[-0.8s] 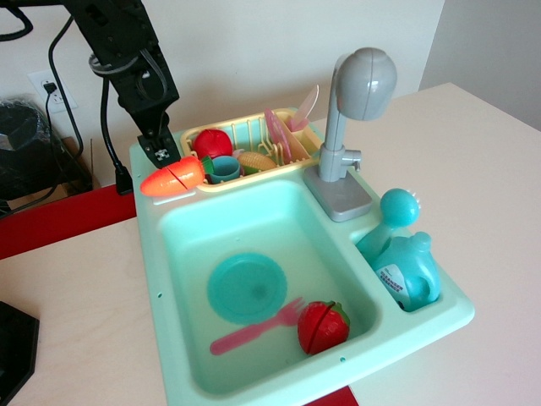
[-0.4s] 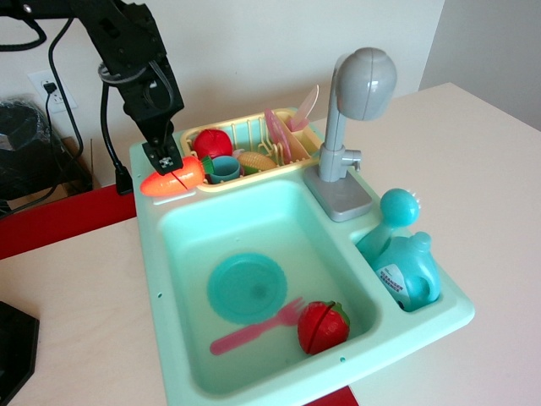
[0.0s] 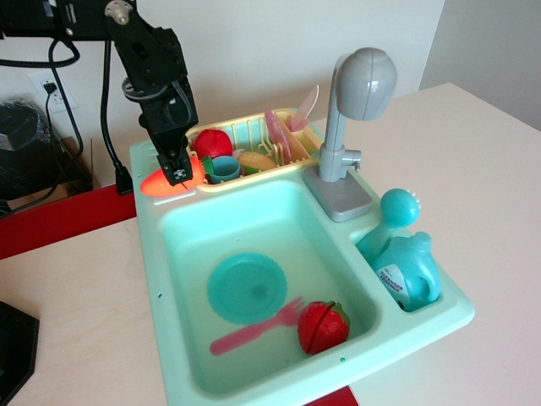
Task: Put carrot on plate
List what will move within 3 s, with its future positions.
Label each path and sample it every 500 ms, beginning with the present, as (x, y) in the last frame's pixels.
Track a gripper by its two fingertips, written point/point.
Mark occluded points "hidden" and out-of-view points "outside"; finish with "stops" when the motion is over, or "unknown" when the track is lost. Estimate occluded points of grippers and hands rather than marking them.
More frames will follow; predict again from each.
orange toy carrot: (176, 177) (176, 177) (177, 176) (188, 176) (226, 212) (252, 286) (261, 300)
black robot gripper: (181, 184)/(171, 157) (188, 195)/(177, 164) (189, 195)/(179, 167) (201, 197)/(191, 171) (241, 239)/(229, 208) (275, 323)/(261, 283) (287, 339)/(270, 292)

